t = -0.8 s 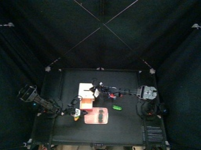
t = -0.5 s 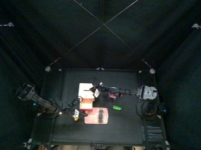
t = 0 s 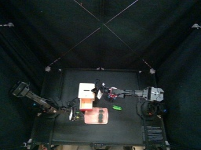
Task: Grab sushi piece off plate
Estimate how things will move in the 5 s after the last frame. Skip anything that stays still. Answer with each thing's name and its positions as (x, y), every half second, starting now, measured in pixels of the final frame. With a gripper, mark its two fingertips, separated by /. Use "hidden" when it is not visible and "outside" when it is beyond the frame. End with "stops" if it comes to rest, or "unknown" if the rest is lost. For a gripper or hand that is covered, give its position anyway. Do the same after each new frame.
robot's left gripper: (83, 114)/(83, 118) (84, 108)/(83, 115) (85, 103)/(83, 111) (83, 101)/(82, 108) stops
robot's right gripper: (92, 91)/(92, 91) (95, 98)/(95, 98) (102, 107)/(102, 106) (103, 112)/(103, 107) (103, 115)/(104, 108) (101, 115)/(102, 109) (101, 115)/(102, 108) (101, 115)/(102, 108) stops

